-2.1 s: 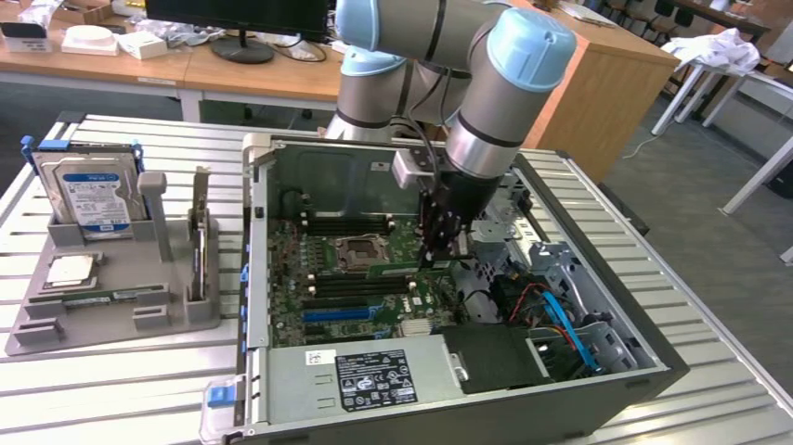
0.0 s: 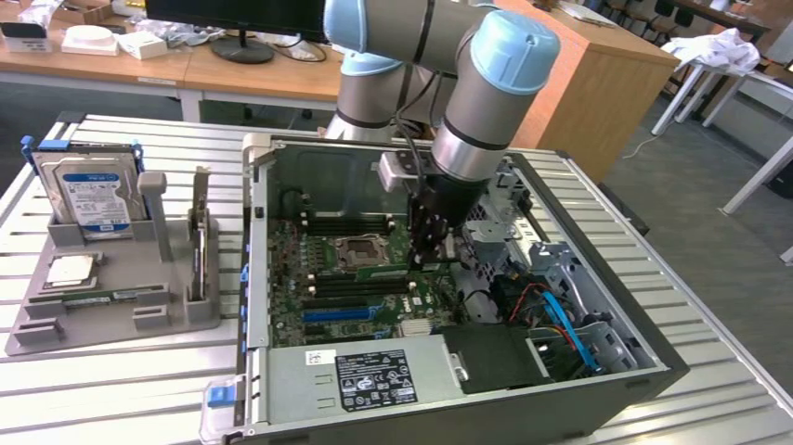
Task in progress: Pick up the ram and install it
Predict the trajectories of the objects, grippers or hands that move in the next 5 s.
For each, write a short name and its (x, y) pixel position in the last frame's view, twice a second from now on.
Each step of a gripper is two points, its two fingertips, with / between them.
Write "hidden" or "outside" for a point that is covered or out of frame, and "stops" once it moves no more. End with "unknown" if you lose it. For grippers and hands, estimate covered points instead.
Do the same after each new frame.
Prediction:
green RAM stick: (401, 272) (395, 273) (389, 274) (383, 275) (377, 276) (372, 276) (372, 277) (370, 278) stops
gripper: (413, 267)/(413, 268) (407, 268)/(408, 269) (401, 269)/(401, 270) (396, 269)/(397, 271) (390, 270)/(390, 271) (386, 271)/(386, 273) (385, 273)/(385, 274) (383, 273)/(384, 274) (381, 273)/(381, 275) stops

